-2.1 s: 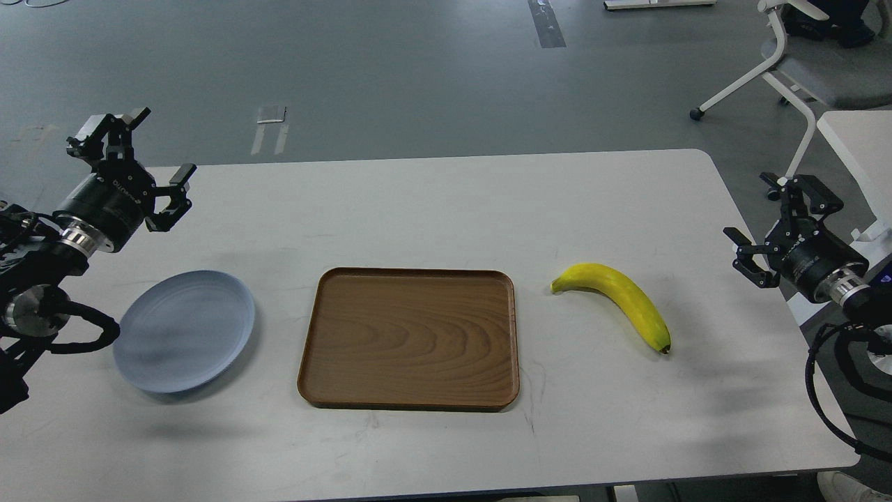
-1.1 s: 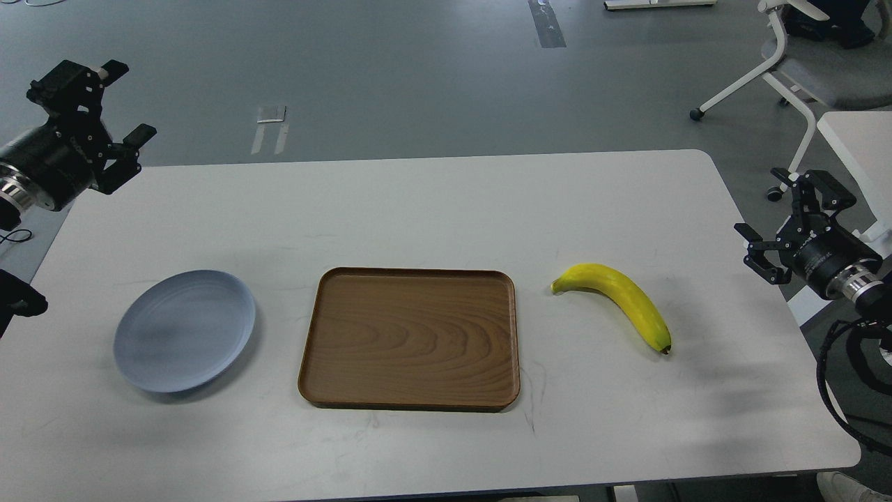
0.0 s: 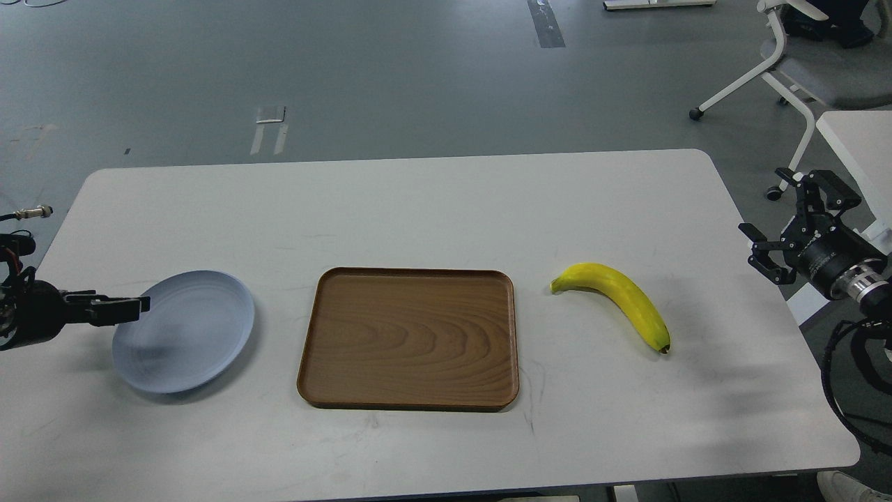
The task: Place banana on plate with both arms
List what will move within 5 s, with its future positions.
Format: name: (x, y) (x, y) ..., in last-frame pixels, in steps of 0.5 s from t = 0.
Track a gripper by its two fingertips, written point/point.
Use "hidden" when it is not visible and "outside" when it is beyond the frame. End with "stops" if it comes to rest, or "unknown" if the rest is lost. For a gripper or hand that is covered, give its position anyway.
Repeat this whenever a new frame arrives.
light blue plate: (184, 330) (184, 330) (184, 331) (183, 329) (204, 305) (323, 242) (414, 295) (426, 319) (426, 332) stops
robot's left gripper: (151, 291)/(101, 287) (148, 310)/(107, 309) (143, 318)/(117, 318) (129, 316)/(129, 316) (141, 271)/(141, 271) (282, 203)/(282, 203) (381, 248)/(381, 248) (387, 274)/(387, 274) (405, 286)/(367, 273) (425, 174)/(395, 196) (237, 40)/(271, 100)

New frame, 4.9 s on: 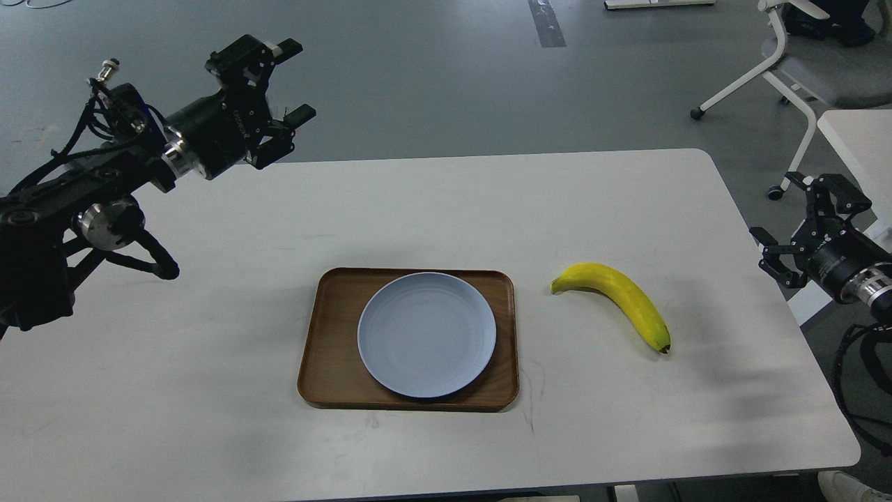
yellow banana: (619, 298) (619, 298) (619, 298) (619, 298) (619, 298) (619, 298) (617, 301) (598, 253) (484, 270) (454, 288) (443, 304)
robot's left gripper: (276, 34)/(298, 95) (141, 77)/(199, 125) (157, 91)/(211, 138) (158, 85)/(213, 133) (159, 84)/(213, 131) (157, 83)/(211, 130) (155, 81)/(211, 129) (153, 77)/(208, 125) stops
robot's right gripper: (796, 178)/(760, 229) (795, 182)/(760, 232) (753, 138)/(752, 188) (631, 215)/(672, 212) (611, 286)/(650, 264) (612, 304)/(649, 280) (624, 305)/(629, 301) (607, 248)/(607, 248) (488, 263)/(488, 263) (451, 311)/(452, 310) (447, 314)/(466, 296)

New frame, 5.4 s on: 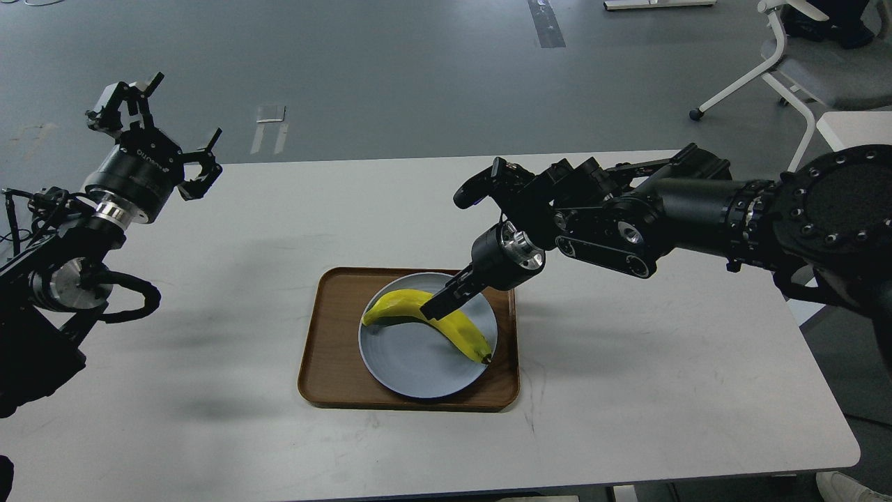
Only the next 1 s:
robot's left gripper: (149, 73)/(206, 121) (145, 74)/(201, 123) (157, 92)/(210, 140)
robot's right gripper: (434, 314)/(469, 286) (477, 151)/(513, 167) (671, 103)/(648, 158)

